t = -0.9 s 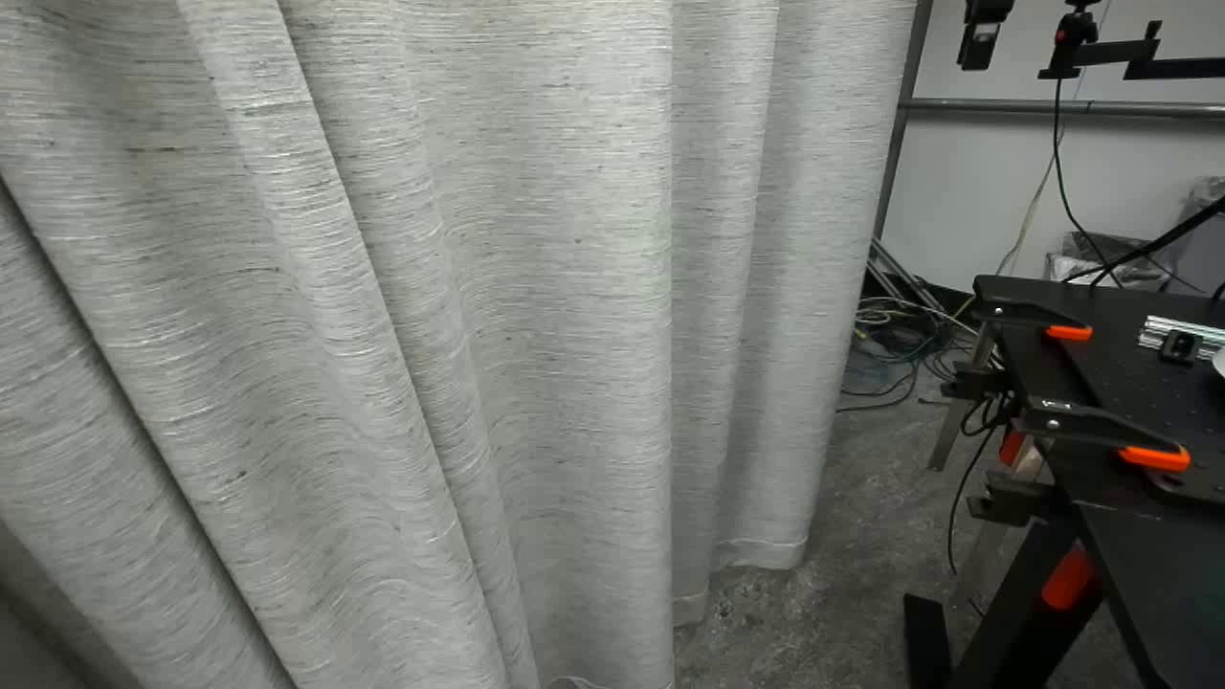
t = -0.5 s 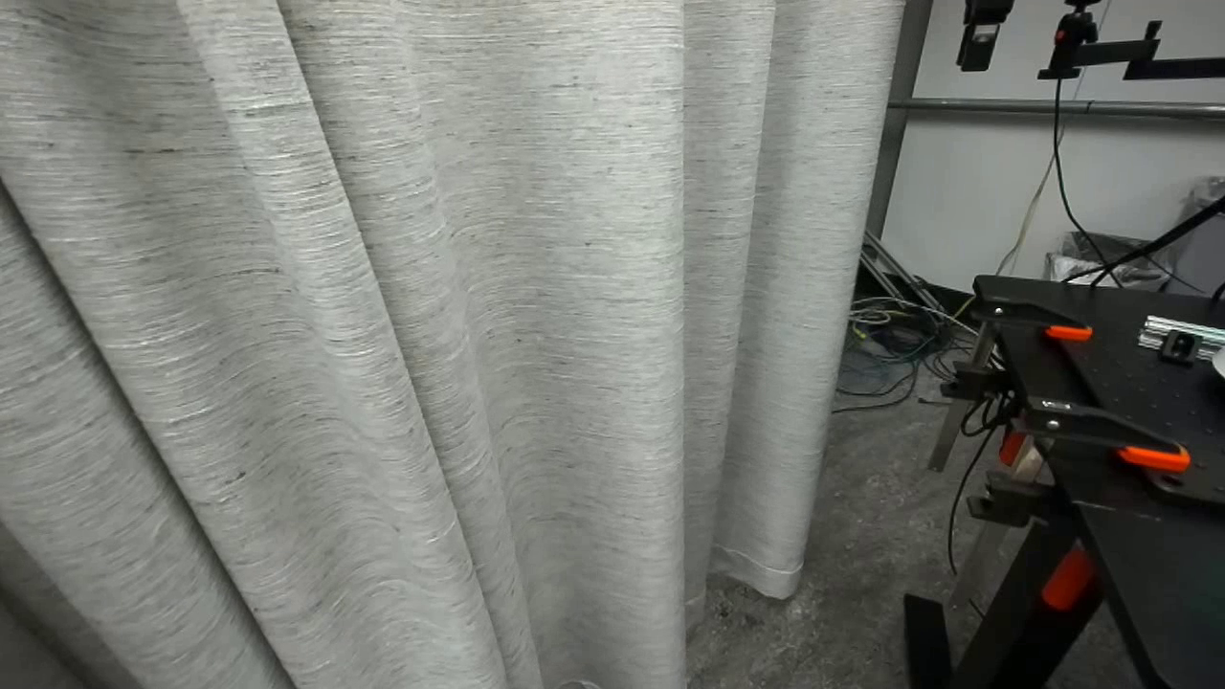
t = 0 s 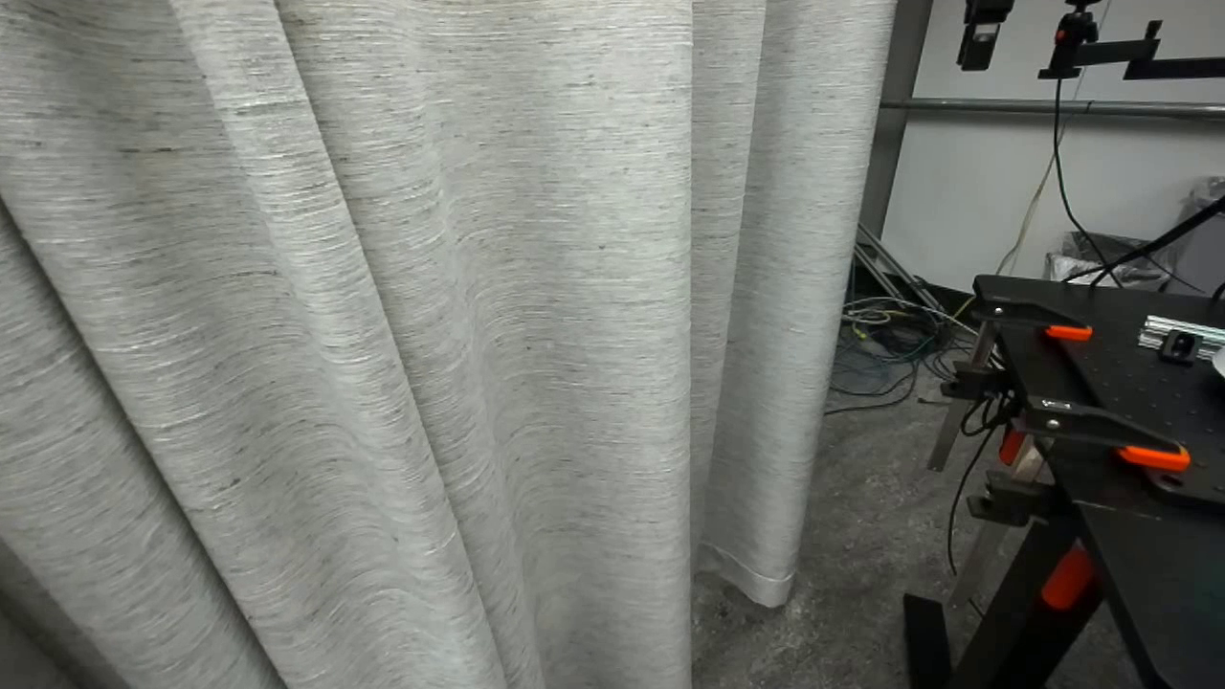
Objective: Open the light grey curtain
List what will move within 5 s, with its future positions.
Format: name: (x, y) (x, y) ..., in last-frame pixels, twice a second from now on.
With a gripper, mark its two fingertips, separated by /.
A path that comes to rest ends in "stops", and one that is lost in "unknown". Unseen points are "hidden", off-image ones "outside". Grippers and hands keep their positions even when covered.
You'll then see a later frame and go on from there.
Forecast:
light grey curtain: (411, 325) (413, 325) (413, 325) (412, 325) (411, 325) (406, 325) (402, 325) (400, 325) (395, 325) (384, 327) (358, 334)
black robot gripper: (970, 69)/(978, 67) (970, 69)/(978, 67) (942, 52)/(956, 49) (911, 33)/(933, 30) (879, 13)/(907, 8) outside outside outside outside outside outside

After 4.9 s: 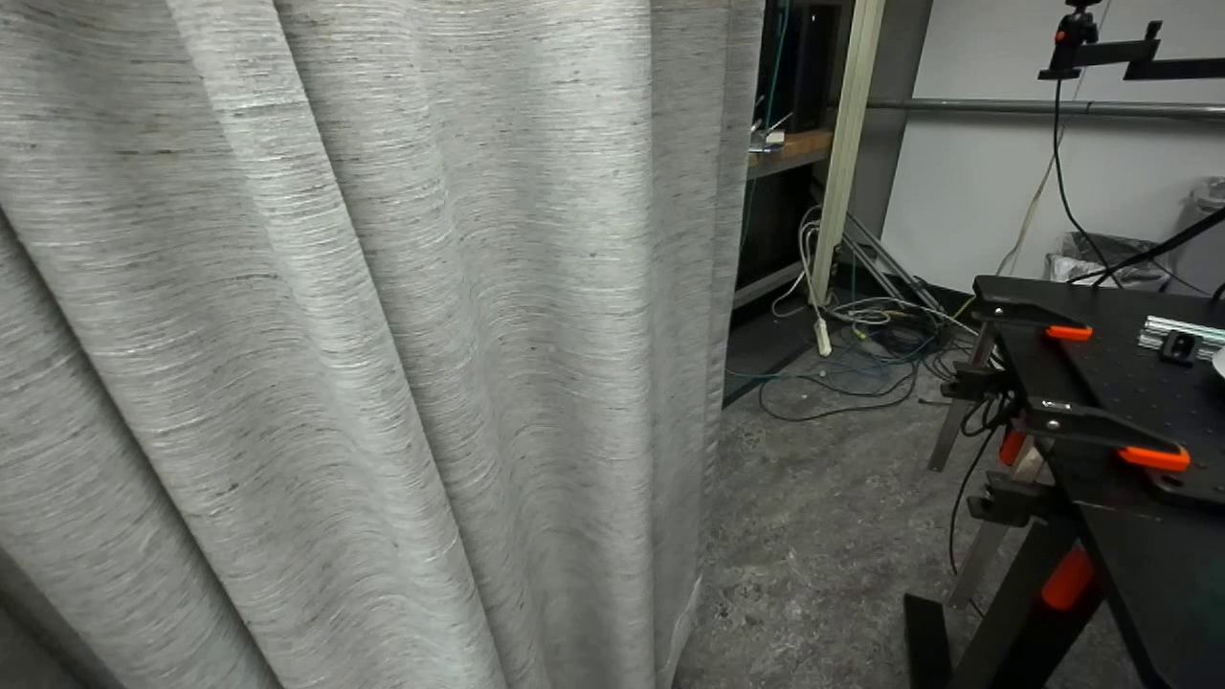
light grey curtain: (362, 333) (332, 340) (291, 348) (250, 357) (203, 369) (196, 374) (211, 372) (201, 373) (190, 372) (213, 368) (239, 366)

